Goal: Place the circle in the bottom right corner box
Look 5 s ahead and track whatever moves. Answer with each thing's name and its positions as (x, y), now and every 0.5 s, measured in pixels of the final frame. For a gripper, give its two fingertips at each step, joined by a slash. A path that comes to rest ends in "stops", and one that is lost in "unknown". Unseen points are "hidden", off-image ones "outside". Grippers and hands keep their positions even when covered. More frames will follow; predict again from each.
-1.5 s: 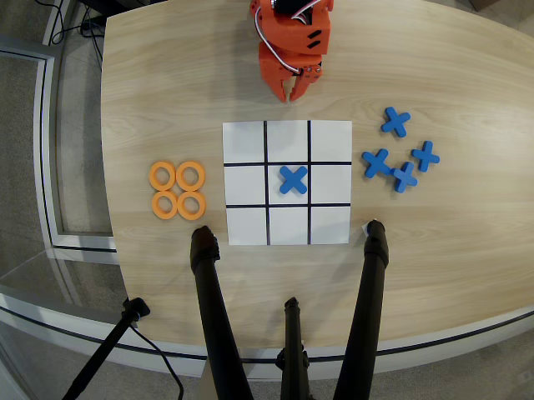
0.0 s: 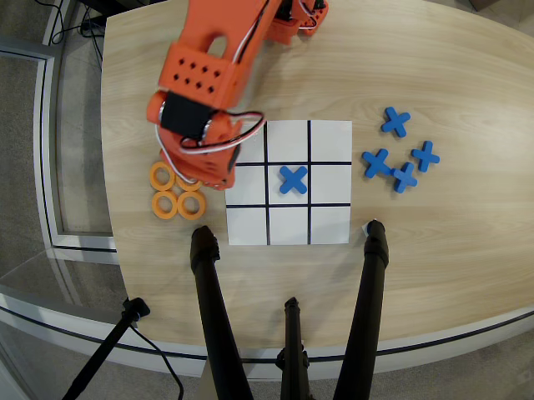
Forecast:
orange ring: (190, 176) hidden hidden hidden hidden hidden hidden hidden hidden hidden (244, 142)
gripper: (205, 175)/(224, 184) (194, 179)/(212, 188) (193, 177)/(210, 185) (198, 171)/(215, 180) (201, 125)/(210, 131) (205, 127)/(207, 129) (250, 137)/(253, 139) (254, 144)/(258, 145) (253, 149)/(269, 155) (264, 139)/(294, 142) (278, 94)/(279, 94)

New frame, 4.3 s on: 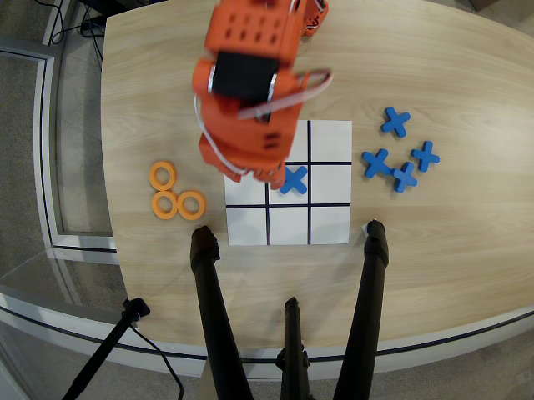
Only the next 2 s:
gripper: (242, 180)/(269, 187) (287, 100)/(298, 100) (222, 60)/(223, 61) (213, 14)/(213, 15) (213, 14)/(213, 15)

